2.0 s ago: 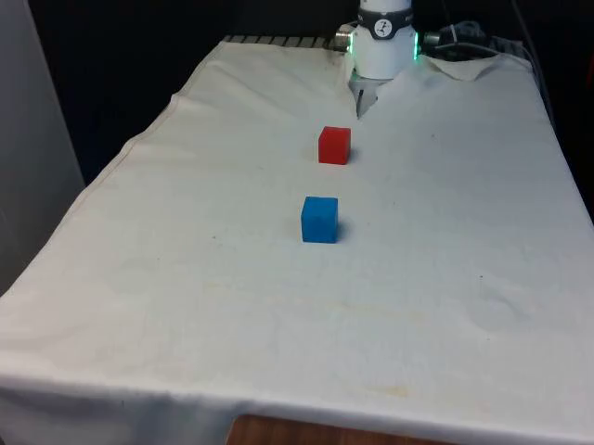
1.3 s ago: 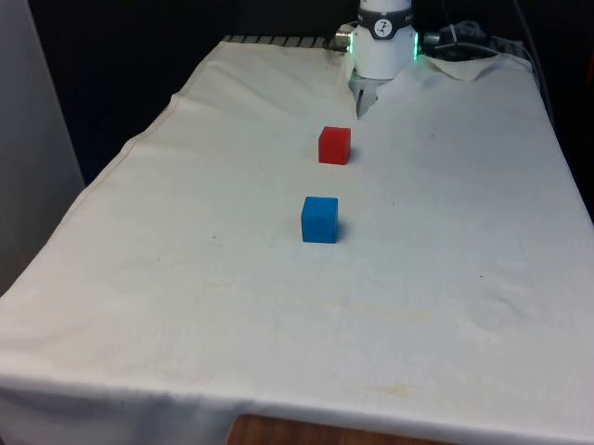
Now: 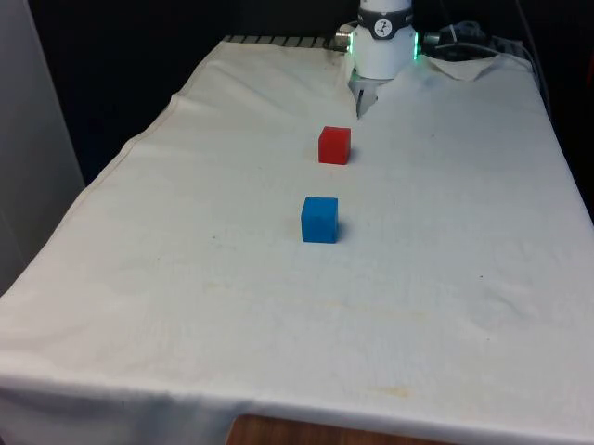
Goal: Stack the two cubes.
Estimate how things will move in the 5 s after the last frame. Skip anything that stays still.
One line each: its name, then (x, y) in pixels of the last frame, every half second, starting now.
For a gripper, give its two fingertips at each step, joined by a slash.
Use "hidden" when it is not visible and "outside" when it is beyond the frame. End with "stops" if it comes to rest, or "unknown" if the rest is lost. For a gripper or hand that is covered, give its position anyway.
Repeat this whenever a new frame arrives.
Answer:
black two-finger gripper: outside outside outside (324, 6)/(384, 8) (312, 33)/(371, 35) (308, 57)/(365, 59) (308, 84)/(363, 88) (309, 105)/(362, 108) (310, 117)/(362, 121) (310, 123)/(361, 126) (309, 129)/(360, 133)

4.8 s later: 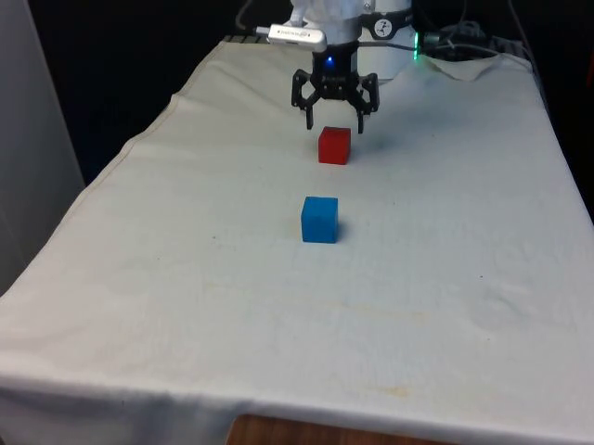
red cube: (334, 146) (334, 146) (334, 146) (334, 146) (334, 146) (330, 146) (329, 138) (328, 129) (327, 123) (332, 115) (335, 118)
black two-finger gripper: (309, 129)/(360, 133) (309, 130)/(360, 134) (308, 140)/(359, 145) (306, 144)/(357, 150) (312, 148)/(350, 152) (314, 150)/(347, 154) (314, 143)/(347, 146) (311, 136)/(346, 138) (309, 129)/(345, 132) (314, 122)/(351, 126) (315, 124)/(353, 129)

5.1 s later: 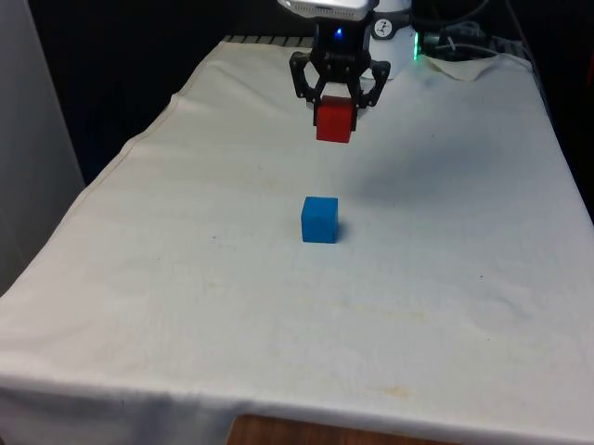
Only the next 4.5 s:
red cube: (335, 119) (332, 131) (334, 147) (334, 158) (330, 172) (326, 191) stops
black two-finger gripper: (315, 125)/(354, 130) (312, 136)/(353, 142) (313, 154)/(355, 159) (313, 164)/(355, 170) (311, 179)/(352, 184) (307, 197)/(348, 202) (294, 193)/(357, 199) (291, 170)/(356, 176) (290, 144)/(356, 149) (290, 115)/(357, 119)

